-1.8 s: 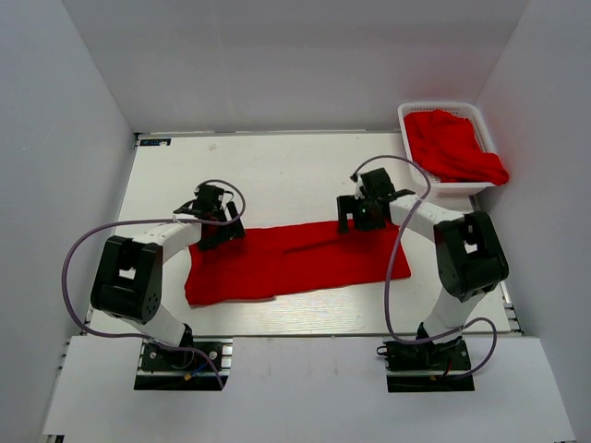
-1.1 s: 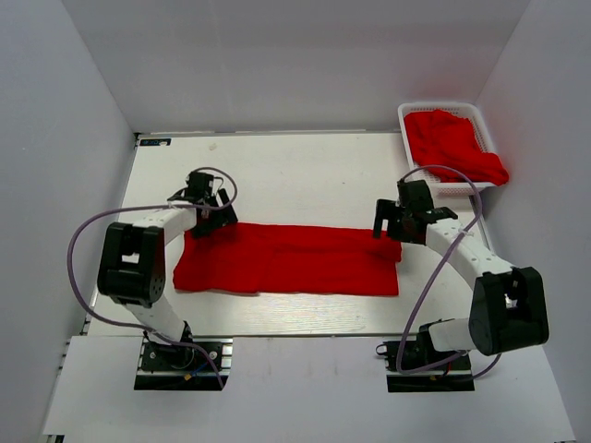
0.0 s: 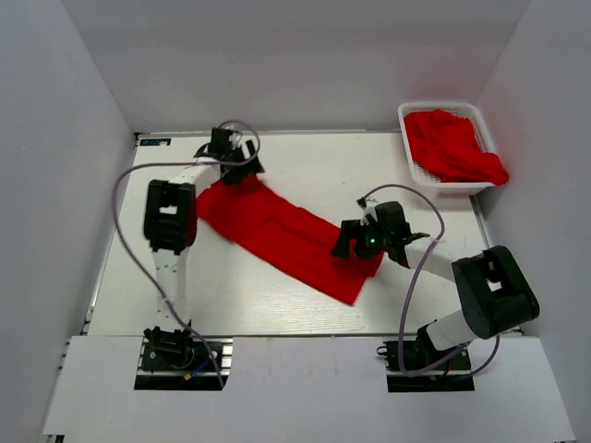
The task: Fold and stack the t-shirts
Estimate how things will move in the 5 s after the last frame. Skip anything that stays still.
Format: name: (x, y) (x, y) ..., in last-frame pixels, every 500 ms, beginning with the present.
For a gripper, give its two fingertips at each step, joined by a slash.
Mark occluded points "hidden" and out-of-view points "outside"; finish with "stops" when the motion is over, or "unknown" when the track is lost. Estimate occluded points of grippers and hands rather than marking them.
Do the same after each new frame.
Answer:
red t-shirt: (284, 235) (284, 222) (284, 221) (284, 221) (284, 221) (284, 219) (284, 206) (283, 194) (281, 188) (280, 185) (279, 183)
robot's left gripper: (242, 181)/(264, 173) (300, 150)/(316, 146) (297, 143)/(315, 141) (237, 205)/(262, 202) (239, 291)/(259, 287) (257, 301)/(257, 301) (260, 270)/(260, 270) (256, 222)/(256, 222) (249, 199)/(249, 199) (252, 195)/(252, 195) (231, 170)/(251, 158)
robot's right gripper: (330, 254)/(351, 252) (287, 310)/(299, 296) (279, 291)/(294, 276) (304, 287)/(327, 282) (305, 301)/(325, 300) (312, 304)/(313, 304) (308, 283)/(308, 283) (305, 225)/(305, 225) (305, 201)/(305, 201) (306, 198)/(306, 198) (297, 162)/(315, 171)

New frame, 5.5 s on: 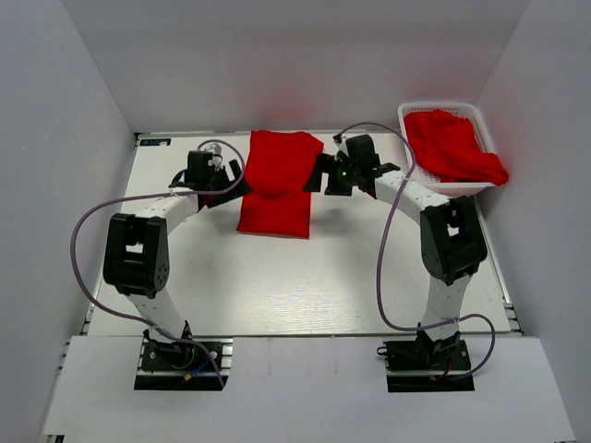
red t-shirt: (279, 183) (279, 183) (279, 184) (282, 194) (289, 222) (288, 216) (287, 210) stops
robot's left gripper: (228, 199)/(250, 190) (229, 229)/(250, 222) (244, 227)/(249, 226) (255, 243)/(255, 243) (254, 255)/(254, 255) (251, 212)/(251, 212) (252, 185)/(252, 185) (252, 183)/(252, 183) (233, 166)/(257, 158) (240, 197)/(262, 195) (253, 204)/(254, 204)
robot's right gripper: (303, 189)/(324, 192) (296, 234)/(316, 236) (295, 232)/(307, 234) (311, 247)/(311, 247) (332, 262)/(332, 262) (327, 214)/(327, 214) (325, 186)/(325, 186) (320, 180)/(320, 180) (312, 158)/(332, 162) (323, 193)/(344, 195) (341, 190)/(366, 193)

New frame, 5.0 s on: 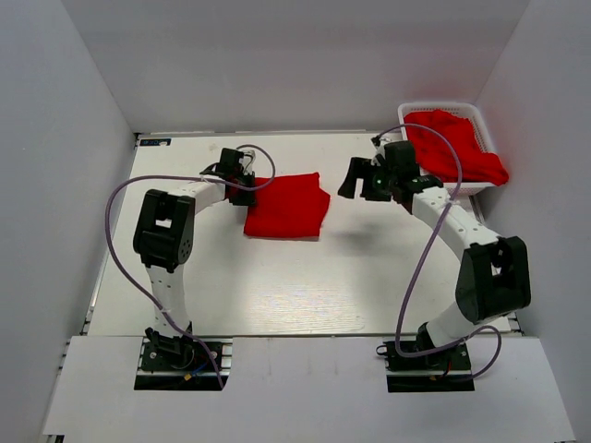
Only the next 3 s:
red t-shirt: (286, 207) (257, 194) (207, 173) (180, 162) (169, 159) stops
robot's left gripper: (251, 204)/(255, 204) (227, 179)/(227, 179) (167, 157)/(167, 157) (150, 145)/(150, 145) (132, 144)/(158, 145) (215, 178)/(243, 177) (231, 222)/(259, 222)
robot's right gripper: (340, 192)/(363, 194) (371, 184)/(398, 192) (386, 188)/(414, 197) (394, 190)/(422, 199) (393, 189)/(422, 198) (367, 217)/(392, 223) (361, 243)/(384, 249)

